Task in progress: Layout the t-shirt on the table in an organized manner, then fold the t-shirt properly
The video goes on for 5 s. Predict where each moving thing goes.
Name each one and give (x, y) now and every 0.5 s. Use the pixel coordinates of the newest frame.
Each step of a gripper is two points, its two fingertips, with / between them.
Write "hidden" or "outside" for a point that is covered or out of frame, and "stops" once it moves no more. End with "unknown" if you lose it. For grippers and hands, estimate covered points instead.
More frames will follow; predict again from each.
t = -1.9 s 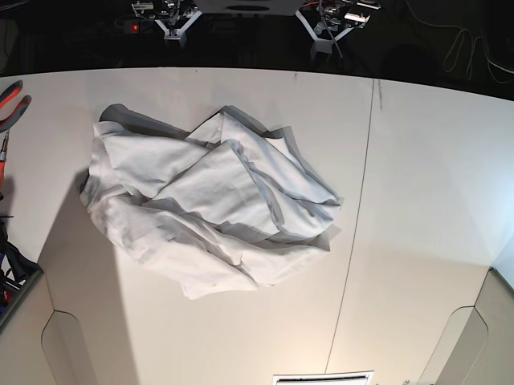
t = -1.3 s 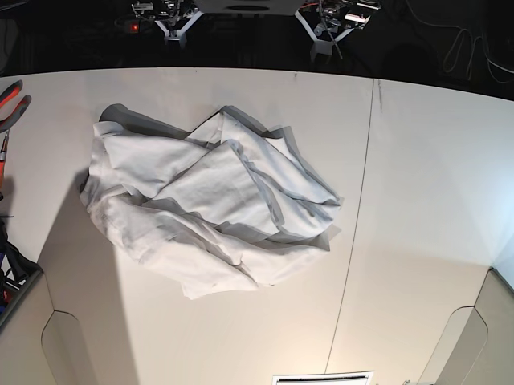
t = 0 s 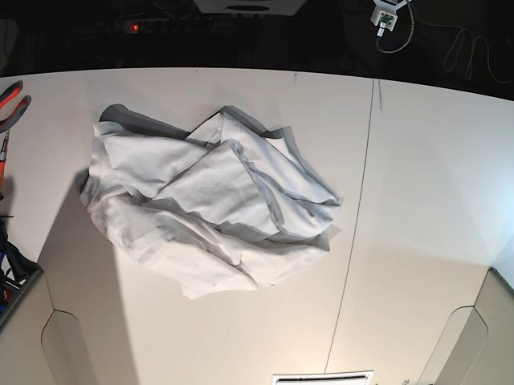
robot's left gripper: (364, 3)/(363, 3) (377, 17)/(376, 16) (402, 87)/(401, 86) (406, 152)/(405, 151) (359, 191)/(358, 190) (304, 199)/(293, 188) (279, 202)/(264, 187) (284, 193)/(270, 179) (286, 191)/(272, 177) (286, 193)/(272, 180) (288, 195)/(273, 182)
robot's right gripper: outside outside (118, 33)/(118, 33) (117, 109)/(117, 109) (98, 159)/(97, 159) (55, 176)/(36, 174) (75, 191)/(54, 189) (113, 213)/(89, 214) (107, 220)/(86, 220) (98, 220)/(95, 220) (92, 274)/(89, 274)

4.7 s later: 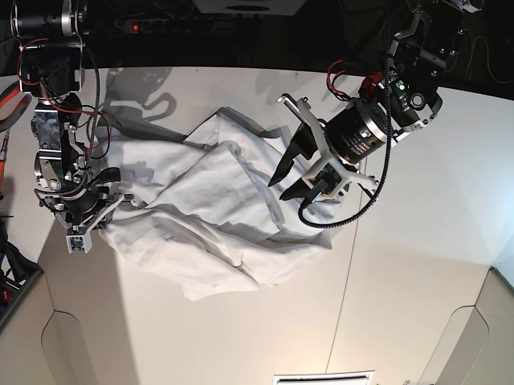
white t-shirt: (207, 205) (213, 214) (220, 224) (223, 230) stops
robot's left gripper: (286, 193)/(272, 180) (291, 198)/(277, 185) (236, 172)/(222, 151) (207, 220)/(187, 197) (162, 250)/(142, 230) (186, 265)/(164, 248) (174, 266)/(153, 247) (166, 265)/(151, 253) (155, 249)/(154, 247) (181, 217)/(179, 216) (213, 226)/(212, 225)
robot's right gripper: (97, 224)/(95, 224) (96, 305)/(93, 305) (154, 346)/(150, 346) (167, 330)/(164, 331) (170, 331)/(167, 332) (175, 333)/(171, 333) (174, 333)/(171, 334) (175, 333)/(171, 334) (173, 333)/(170, 333) (158, 334)/(154, 334) (152, 338)/(149, 338)

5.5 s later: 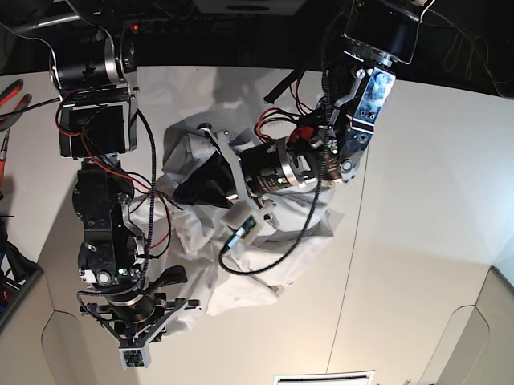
robot's left gripper: (181, 193)/(180, 192) (181, 205)/(165, 182) (161, 239)/(143, 216) (146, 237)/(131, 210) (148, 238)/(136, 211) (149, 244)/(138, 216) (144, 249)/(137, 221) (140, 224)/(140, 222) (156, 235)/(155, 234) (161, 241)/(145, 212) (146, 251)/(134, 221)
robot's right gripper: (152, 338)/(149, 338) (154, 338)/(150, 338) (167, 339)/(164, 339) (167, 334)/(164, 334) (169, 334)/(165, 334) (183, 331)/(180, 331) (178, 330)/(175, 331) (178, 330)/(175, 331) (165, 339)/(162, 339) (169, 345)/(165, 345) (165, 344)/(162, 344)

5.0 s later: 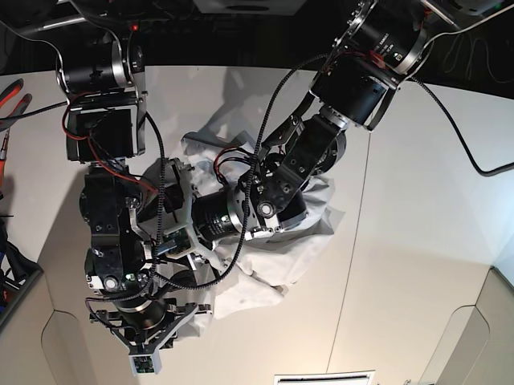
robot's left gripper: (146, 251)/(134, 221) (146, 251)/(135, 223) (148, 263)/(137, 236) (154, 260)/(150, 251) (152, 257)/(151, 255) (152, 257)/(152, 255) (155, 257)/(154, 256) (162, 253)/(161, 251) (195, 271)/(194, 270) (197, 278)/(196, 276) (198, 276)/(197, 275)
robot's right gripper: (165, 344)/(162, 344) (176, 344)/(172, 344) (182, 343)/(179, 343) (186, 344)/(183, 344) (186, 343)/(183, 344) (186, 343)/(182, 344) (181, 345)/(178, 345) (169, 347)/(165, 347) (179, 345)/(176, 345) (186, 331)/(183, 332) (189, 321)/(186, 321)

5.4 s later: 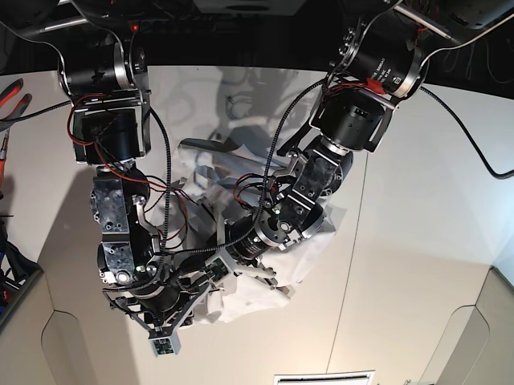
robot's left gripper: (199, 269)/(198, 268) (201, 256)/(200, 255) (206, 260)/(205, 259) (207, 264)/(206, 263) (193, 266)/(192, 264) (198, 263)/(196, 262) (198, 261)/(197, 260) (199, 244)/(198, 242) (200, 241)/(199, 240) (217, 250)/(216, 248) (231, 267)/(230, 266)
robot's right gripper: (183, 319)/(180, 320) (177, 321)/(173, 321) (174, 332)/(171, 332) (172, 335)/(169, 335) (186, 313)/(183, 313) (192, 332)/(189, 332) (162, 333)/(159, 333) (149, 338)/(146, 338) (119, 334)/(116, 334) (114, 331)/(111, 331) (97, 312)/(94, 312)

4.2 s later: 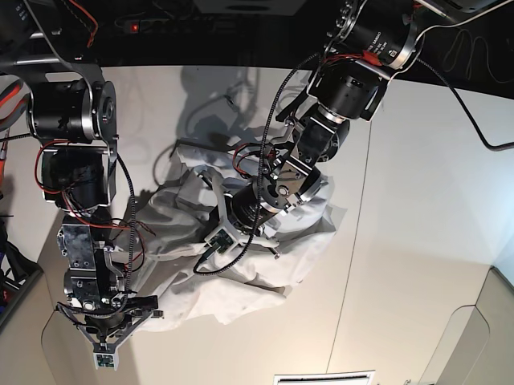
white t-shirt: (227, 240) (227, 241) (227, 242) (235, 251) (273, 279) (333, 324) (350, 363) (322, 346) (265, 322) (242, 285) (223, 264)
robot's left gripper: (204, 243)/(202, 242) (233, 257)/(232, 255) (233, 280)/(232, 279) (248, 313)/(247, 311) outside outside outside (368, 337)/(367, 336) (263, 277)/(262, 276) (193, 211)/(192, 210) (177, 207)/(163, 187)
robot's right gripper: (116, 332)/(113, 332) (97, 323)/(94, 323) (97, 312)/(94, 312) (119, 342)/(116, 342) outside outside outside outside (125, 341)/(122, 341) (93, 318)/(90, 318) (90, 327)/(68, 332)

